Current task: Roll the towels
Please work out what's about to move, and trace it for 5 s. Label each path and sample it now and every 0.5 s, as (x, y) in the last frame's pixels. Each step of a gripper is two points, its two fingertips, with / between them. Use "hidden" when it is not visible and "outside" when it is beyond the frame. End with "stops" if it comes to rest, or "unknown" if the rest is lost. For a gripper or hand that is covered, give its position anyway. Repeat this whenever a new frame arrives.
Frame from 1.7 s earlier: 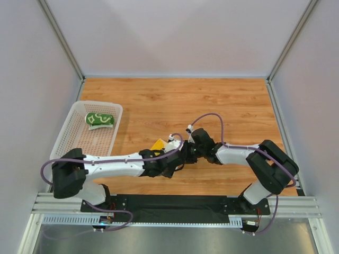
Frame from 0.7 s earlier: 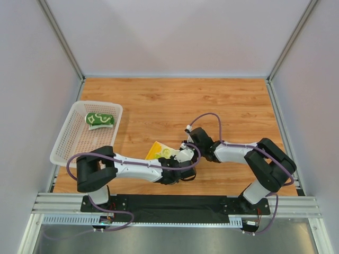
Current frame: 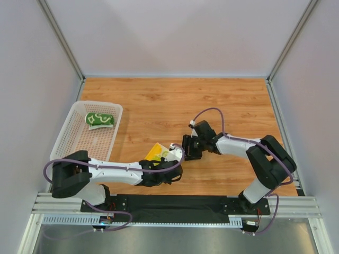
robot's left gripper: (170, 173)/(170, 173) (168, 174)/(168, 174) (169, 172)/(169, 172) (171, 170)/(171, 170) (168, 173)/(168, 173) (168, 172)/(168, 172) (164, 172)/(167, 170) (160, 167)/(167, 168) (165, 170)/(171, 172) (166, 171)/(175, 175) (167, 172)/(169, 173)
robot's right gripper: (178, 158)/(185, 159) (189, 150)/(195, 151) (187, 160)/(193, 161) (179, 162)/(185, 164) (175, 161)/(181, 162) (171, 161)/(175, 162) stops

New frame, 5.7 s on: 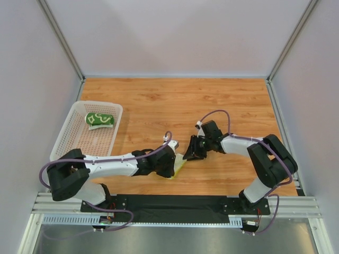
robot's left gripper: (172, 173)/(173, 174) (172, 175)/(173, 174) (168, 174)/(169, 173) (169, 174)/(169, 173) (168, 174)/(169, 173) (160, 171)/(168, 170) (167, 170)/(175, 175) (169, 171)/(177, 176) (172, 171)/(180, 177) (168, 172)/(176, 177) (167, 172)/(170, 174)
robot's right gripper: (184, 158)/(187, 159) (191, 152)/(194, 154) (180, 164)/(184, 165) (172, 162)/(176, 163) (170, 163)/(171, 163) (173, 161)/(174, 161) stops

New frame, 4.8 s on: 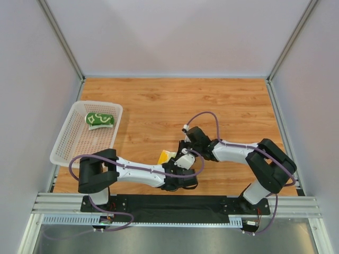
yellow and white towel: (169, 165) (168, 164) (169, 164) (174, 166) (175, 170) (175, 174) (174, 174) (173, 174) (172, 173) (170, 173) (168, 168)
robot's left gripper: (167, 171)/(175, 177) (166, 171)/(169, 173) (170, 170)/(172, 172) (175, 174)/(178, 176) (175, 180)/(177, 182) (172, 183)/(174, 184) (166, 182)/(168, 181) (164, 182)/(166, 181) (169, 182)/(170, 181) (167, 182)/(169, 180) (161, 178)/(167, 175)
robot's right gripper: (174, 163)/(175, 163) (172, 161)/(174, 161) (176, 160)/(178, 161) (185, 159)/(190, 161) (187, 154)/(192, 156) (194, 151)/(198, 153) (193, 155)/(197, 157) (184, 168)/(189, 169) (175, 173)/(180, 173) (171, 172)/(172, 172) (170, 167)/(170, 167)

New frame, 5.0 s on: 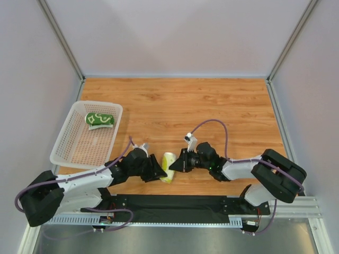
yellow and white towel: (168, 168) (167, 163) (165, 160) (161, 158) (144, 143) (103, 142) (90, 147) (97, 142) (101, 135) (104, 131) (104, 131)
robot's left gripper: (160, 178)/(166, 175) (157, 169)/(163, 169) (161, 167)/(167, 168) (161, 166)/(161, 166) (144, 152)/(144, 152) (95, 142)/(95, 142) (87, 148)/(87, 148) (99, 140)/(99, 140) (105, 133)/(105, 133) (107, 131)/(107, 131) (108, 136)/(112, 128)
robot's right gripper: (170, 167)/(170, 167) (168, 163)/(168, 163) (165, 161)/(165, 161) (163, 159)/(163, 159) (167, 145)/(174, 143) (174, 151)/(183, 149) (177, 154)/(186, 152) (182, 159)/(191, 156) (186, 159)/(196, 156) stops

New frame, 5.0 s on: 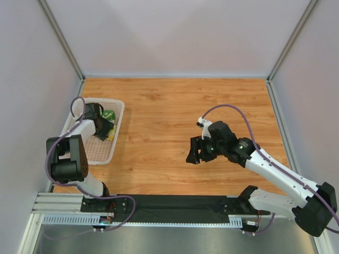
robot's left gripper: (108, 136)/(112, 129) (104, 142)/(114, 129) (97, 139)/(109, 126) (98, 136)/(112, 125) (118, 131)/(135, 129) (119, 133)/(138, 137) (99, 140)/(118, 139) (86, 132)/(105, 126) (94, 129)/(112, 126) (97, 122)/(115, 120) (99, 121)/(117, 120)
robot's right gripper: (187, 161)/(197, 157) (187, 161)/(197, 157) (186, 160)/(196, 157) (183, 156)/(194, 153) (187, 153)/(198, 148) (192, 151)/(203, 146) (196, 150)/(208, 143) (196, 150)/(209, 143) (196, 149)/(209, 143) (196, 148)/(211, 144) (198, 145)/(214, 143)

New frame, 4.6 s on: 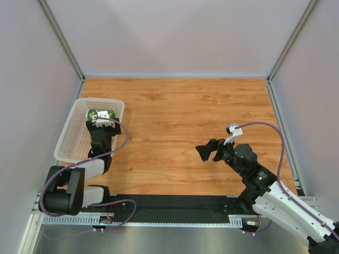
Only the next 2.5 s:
robot's right gripper: (197, 147)/(212, 143) (199, 143)/(216, 142) (227, 128)/(244, 134) (244, 127)/(260, 135) (231, 127)/(248, 130) (230, 126)/(247, 128)

